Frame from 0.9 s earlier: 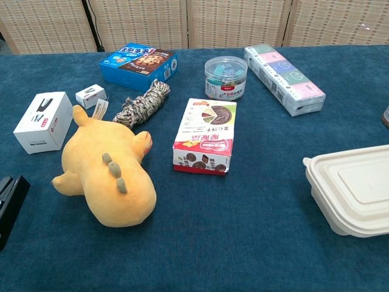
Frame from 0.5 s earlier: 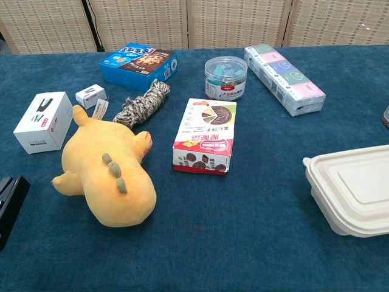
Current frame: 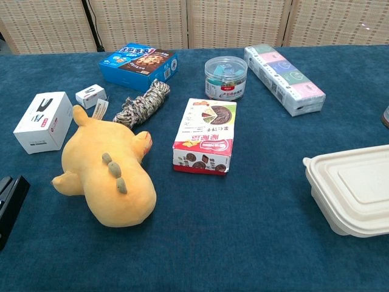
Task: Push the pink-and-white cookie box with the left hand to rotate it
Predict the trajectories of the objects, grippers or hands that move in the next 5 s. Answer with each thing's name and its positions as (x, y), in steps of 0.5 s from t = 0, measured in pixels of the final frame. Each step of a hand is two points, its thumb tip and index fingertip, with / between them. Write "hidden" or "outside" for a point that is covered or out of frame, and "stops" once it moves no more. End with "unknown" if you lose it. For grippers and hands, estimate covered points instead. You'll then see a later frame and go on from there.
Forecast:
yellow plush dinosaur: (106, 169) (106, 169) (106, 169) (106, 169) (106, 169) (107, 167) (104, 158) (104, 165) (106, 167) (107, 169) (105, 164)
left robot hand: outside (0, 155)/(56, 73) (58, 198)/(131, 106) (109, 221)/(179, 130) (139, 226)/(197, 144) (149, 203)/(194, 138) (139, 159)/(175, 109) (110, 125)/(157, 72) (101, 160)/(191, 77) (157, 193)/(211, 125) (150, 155)/(183, 113)

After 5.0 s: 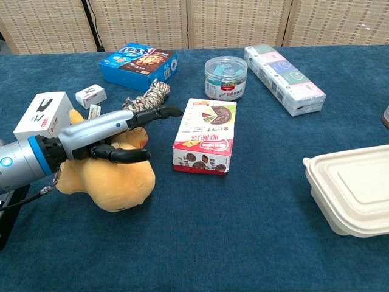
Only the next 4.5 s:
pink-and-white cookie box: (205, 136) (205, 136) (205, 136) (205, 136) (205, 136) (203, 122) stops
yellow plush dinosaur: (105, 164) (102, 153) (106, 169) (106, 169) (108, 170) (106, 165) (100, 153) (106, 161) (108, 167) (108, 167)
left robot hand: (150, 155)/(183, 113) (129, 123)/(159, 89) (98, 125)/(163, 72) (125, 205)/(202, 127) (163, 224)/(213, 158) (152, 178)/(185, 130) (132, 145)/(165, 103) (101, 116)/(146, 71) (41, 91)/(111, 39) outside

